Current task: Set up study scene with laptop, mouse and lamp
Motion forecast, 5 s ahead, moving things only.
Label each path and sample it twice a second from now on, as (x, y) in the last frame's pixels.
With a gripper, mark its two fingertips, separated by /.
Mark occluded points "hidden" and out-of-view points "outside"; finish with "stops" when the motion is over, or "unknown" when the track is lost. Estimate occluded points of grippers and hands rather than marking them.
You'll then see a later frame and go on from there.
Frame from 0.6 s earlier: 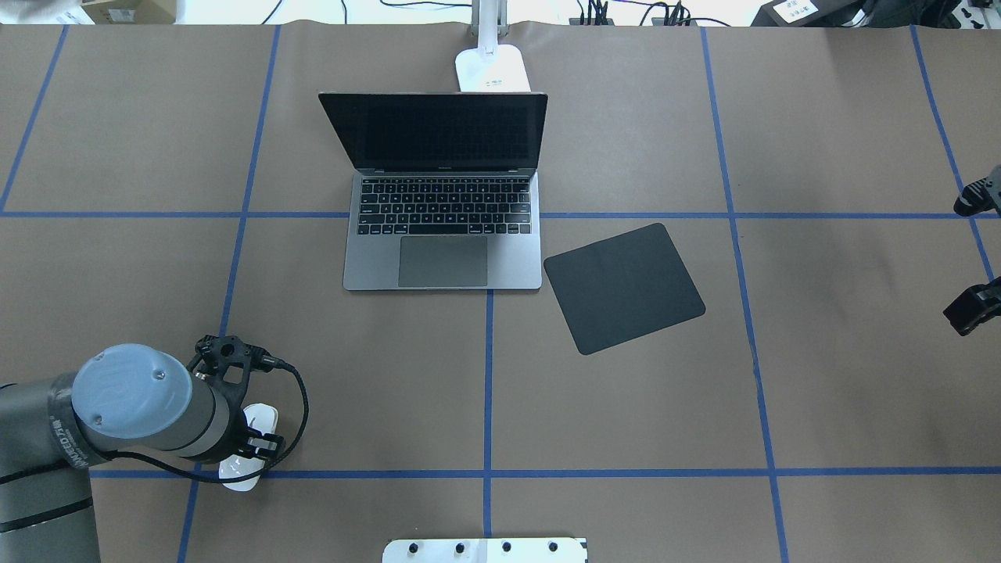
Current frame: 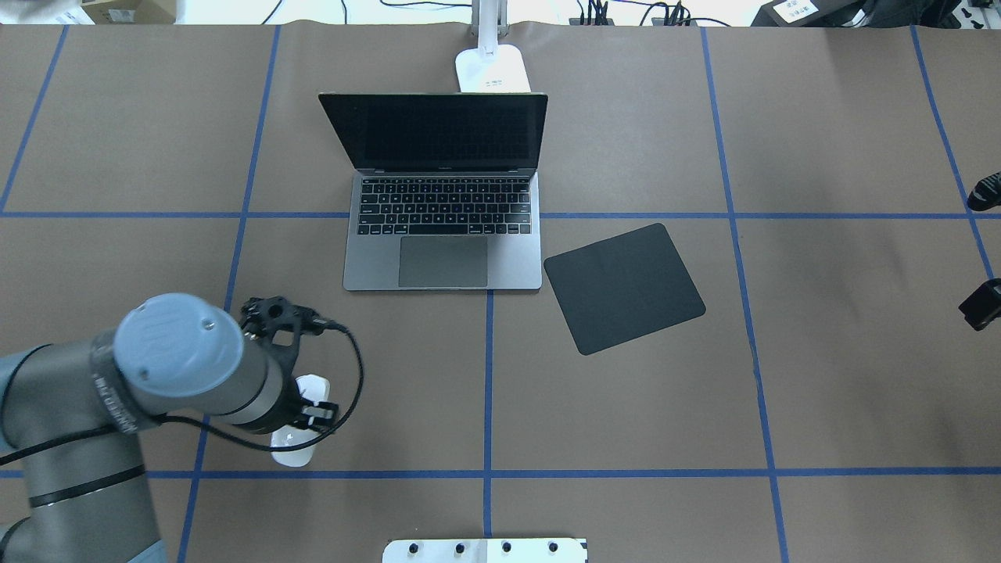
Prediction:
white computer mouse: (300, 421) (373, 394) (445, 368) (531, 329) (599, 291) hidden hidden hidden hidden (591, 299) (591, 299)
robot's left gripper: (283, 412)/(323, 421) (341, 386)/(384, 392) (423, 357)/(467, 360) (507, 322)/(552, 321) (576, 287)/(618, 281) (587, 265)/(626, 257) (578, 279)/(614, 273) (578, 297)/(615, 291) (573, 292)/(627, 284) (495, 279)/(562, 276) (357, 267)/(430, 273)
robot's right gripper: (977, 322)/outside outside outside outside outside outside outside outside outside outside outside

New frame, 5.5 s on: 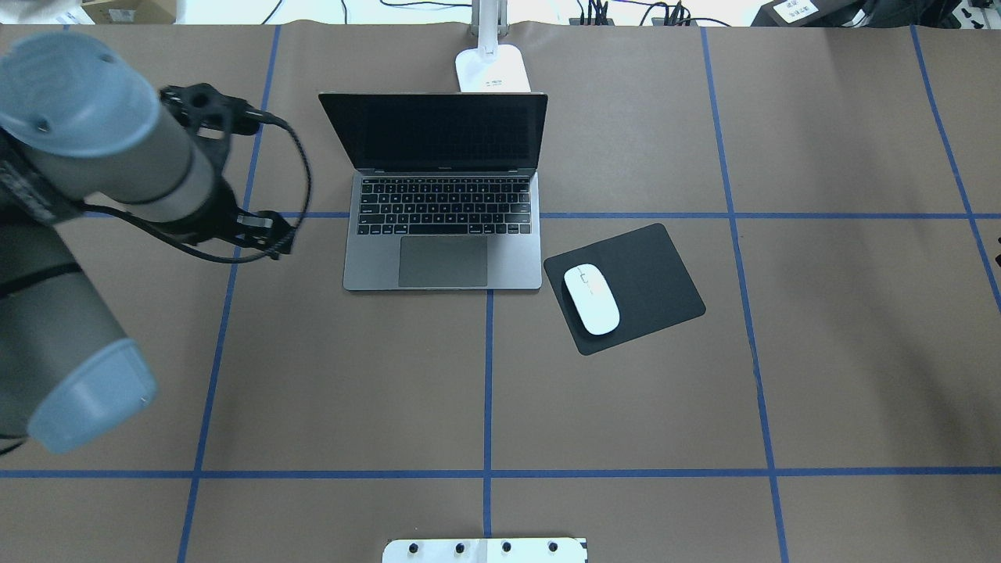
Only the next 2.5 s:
robot's left gripper: (204, 233)/(277, 247) (62, 193)/(137, 213) outside/(11, 200) outside outside outside
robot's right gripper: outside (990, 244)/outside (997, 239)/outside outside outside outside

